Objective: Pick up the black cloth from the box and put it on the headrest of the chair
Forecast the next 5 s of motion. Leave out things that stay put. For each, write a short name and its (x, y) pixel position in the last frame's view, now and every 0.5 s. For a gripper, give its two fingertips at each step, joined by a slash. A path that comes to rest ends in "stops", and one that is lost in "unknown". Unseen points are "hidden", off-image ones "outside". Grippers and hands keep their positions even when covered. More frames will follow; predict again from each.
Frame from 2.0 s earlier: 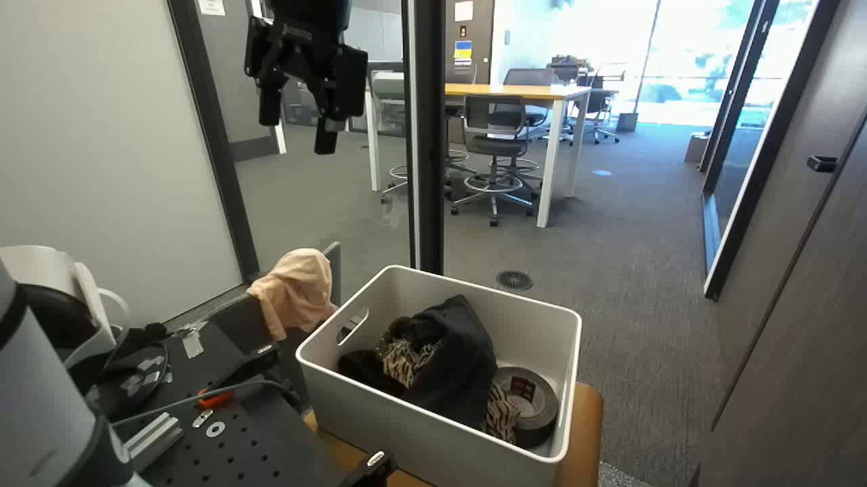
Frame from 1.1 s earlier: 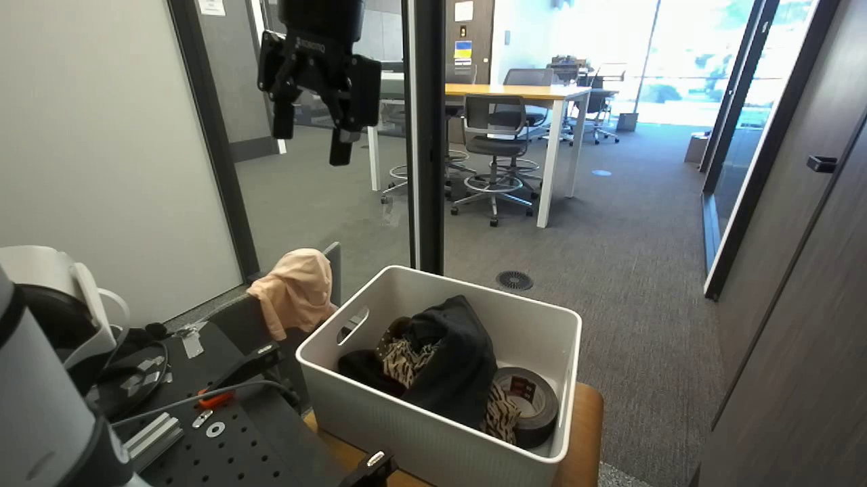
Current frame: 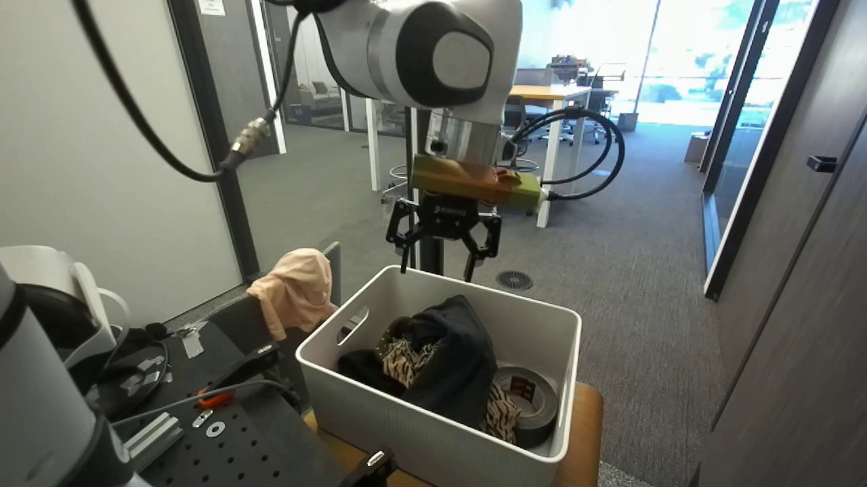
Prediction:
gripper: (464, 280)/(405, 272) (466, 304)/(416, 298) (472, 323)/(424, 315) (479, 319)/(431, 315) (471, 331)/(424, 326) (467, 343)/(420, 338) (467, 344)/(420, 339) (468, 344)/(421, 339) (468, 344)/(421, 339) (461, 347)/(428, 344) (449, 348)/(440, 348)

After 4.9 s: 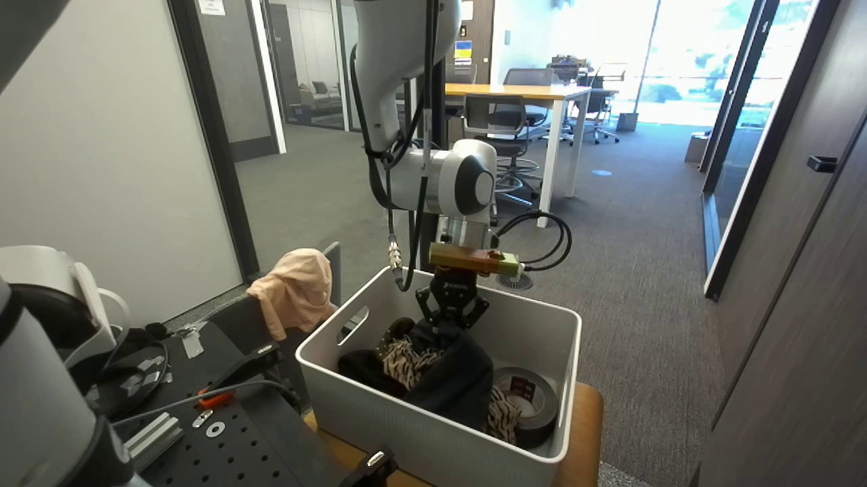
black cloth: (450, 369) (449, 368) (435, 356) (421, 325) (404, 271) (383, 195) (377, 170) (372, 197) (354, 221) (333, 236) (319, 247)
gripper: (449, 349)/(440, 348) (447, 347)/(439, 346) (425, 312)/(418, 311) (404, 263)/(397, 261) (377, 200)/(369, 199) (351, 141)/(344, 140) (353, 118)/(347, 118) (355, 160)/(350, 159) (338, 185)/(334, 185) (319, 205)/(315, 205) (307, 218)/(303, 218)

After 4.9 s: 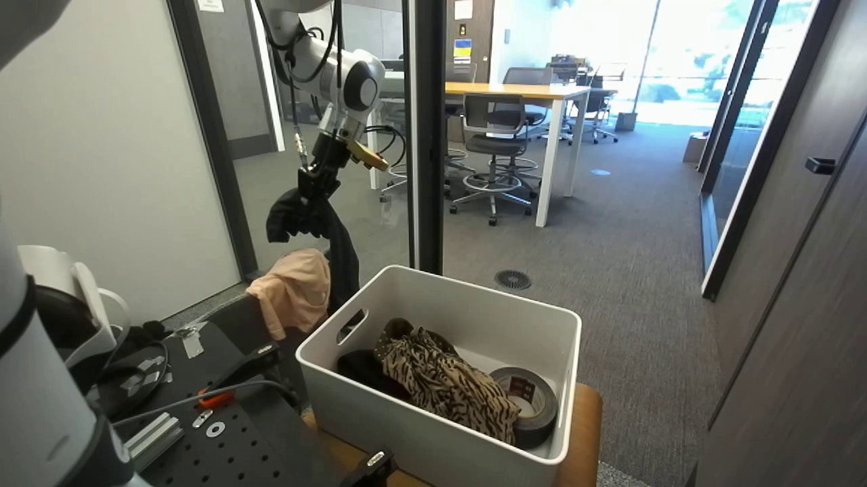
black cloth: (320, 246) (318, 248) (317, 250) (318, 259) (322, 272) stops
gripper: (308, 216)/(305, 215) (303, 224)/(299, 223) (304, 226)/(300, 226) (307, 227)/(300, 226) (314, 224)/(295, 220) (334, 229)/(307, 220) (359, 214)/(321, 201) (354, 188)/(303, 172) (329, 155)/(272, 136) (288, 125)/(236, 108) (260, 93)/(220, 89)

